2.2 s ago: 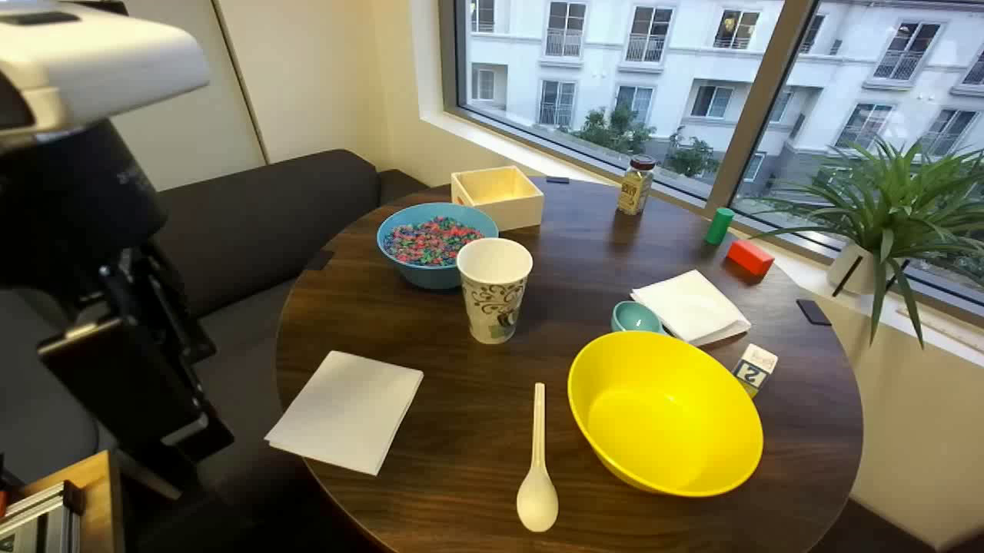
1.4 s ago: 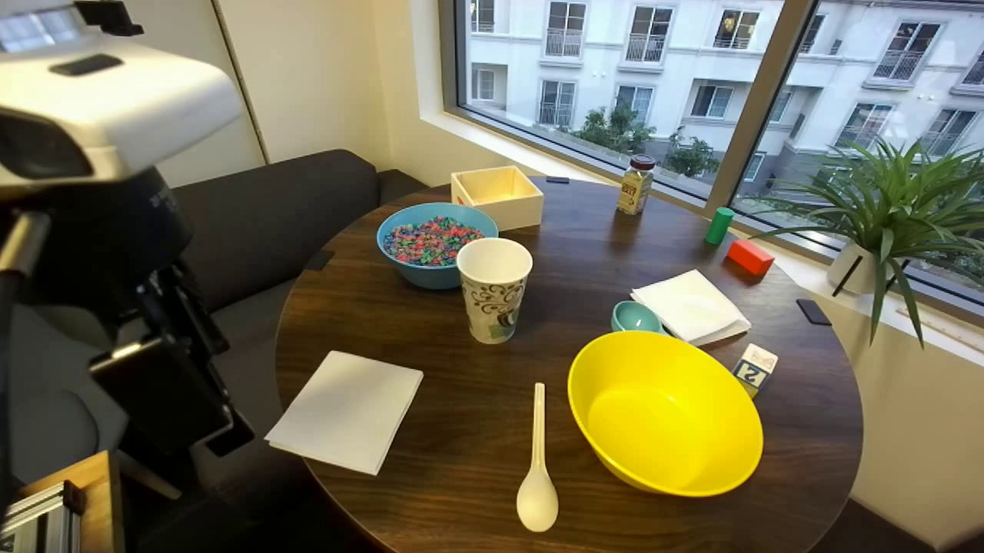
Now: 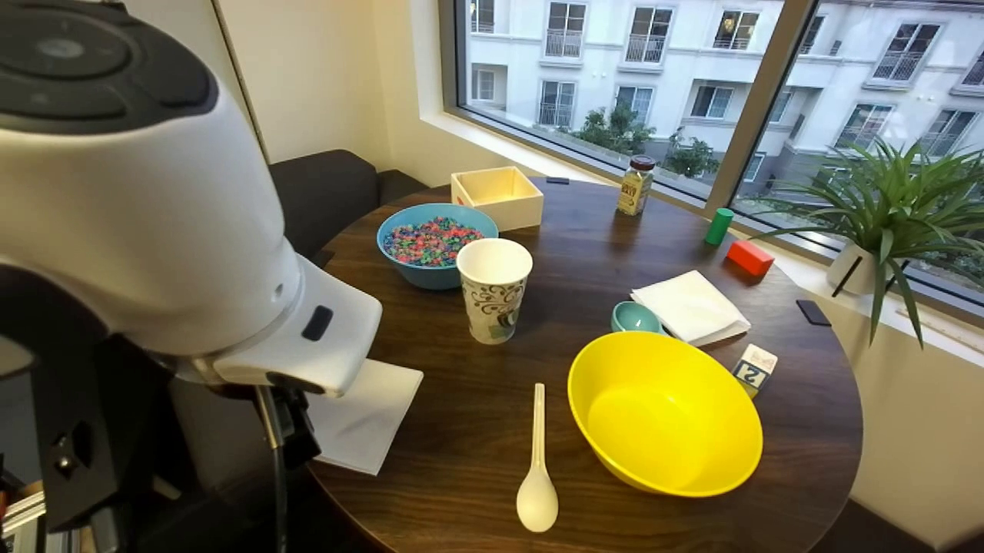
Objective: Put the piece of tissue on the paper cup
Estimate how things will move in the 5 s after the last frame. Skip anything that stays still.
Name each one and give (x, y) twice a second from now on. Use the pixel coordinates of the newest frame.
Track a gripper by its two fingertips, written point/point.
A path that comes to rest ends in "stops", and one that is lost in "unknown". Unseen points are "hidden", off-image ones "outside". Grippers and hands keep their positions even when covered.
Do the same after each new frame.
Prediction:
gripper: (302, 439)/(272, 364) (298, 451)/(277, 371) (267, 476)/(259, 388) (266, 493)/(259, 403) (269, 481)/(265, 428) (272, 455)/(272, 454) (278, 454)/(277, 451) (280, 468)/(272, 419) (283, 486)/(268, 399) (291, 464)/(284, 418) (287, 453)/(287, 452)

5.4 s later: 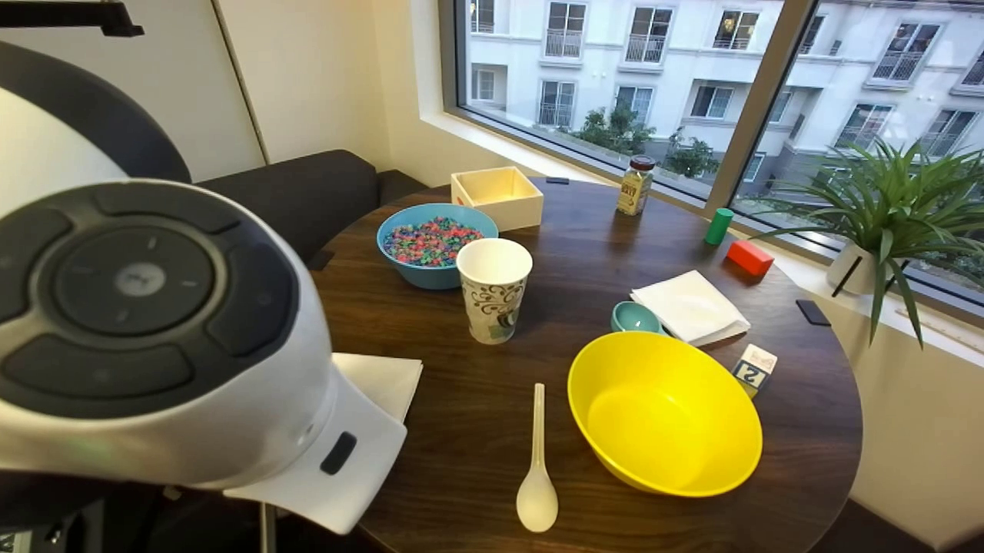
white tissue: (351, 406) (361, 399) (355, 417) (364, 390) (385, 332) (437, 229) (471, 194) (495, 184) (500, 196) (498, 207) (495, 206)
gripper: (289, 450)/(289, 448) (290, 414)/(289, 413) (272, 414)/(272, 413) (279, 404)/(279, 403) (303, 305)/(302, 304) (365, 188)/(364, 188) (430, 149)/(429, 149) (455, 154)/(454, 154) (469, 167)/(468, 167) (465, 185)/(464, 186) (456, 205)/(455, 205)

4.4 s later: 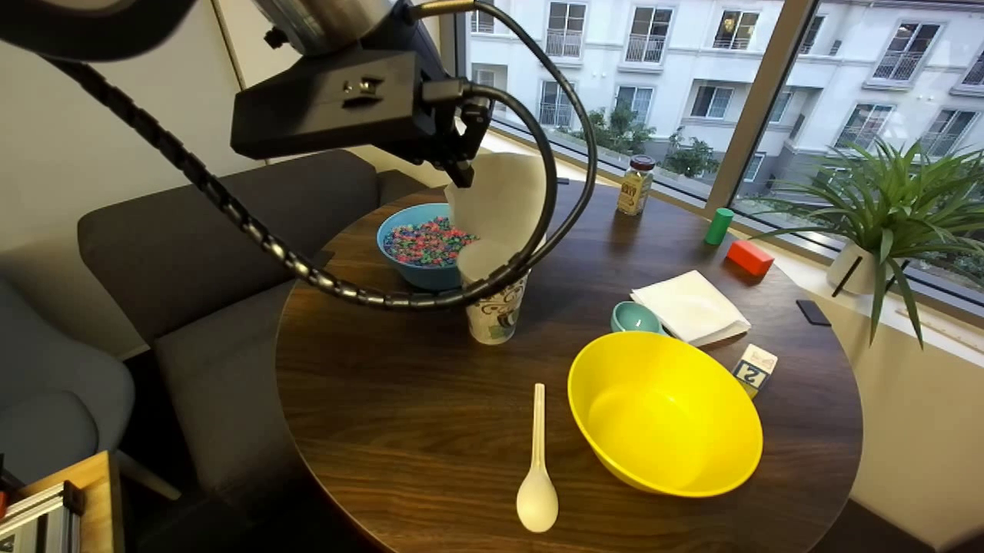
white tissue: (498, 207) (496, 206) (495, 208) (495, 226) (495, 245) (497, 253) (499, 254) (503, 262) stops
gripper: (467, 181)/(466, 181) (458, 200)/(457, 201) (455, 219)/(454, 219) (451, 244)/(450, 244) (453, 262)/(451, 262) (462, 271)/(461, 271) (469, 273)/(467, 273) (476, 286)/(474, 286) (495, 291)/(454, 284) (508, 275)/(432, 259) (457, 226)/(397, 187)

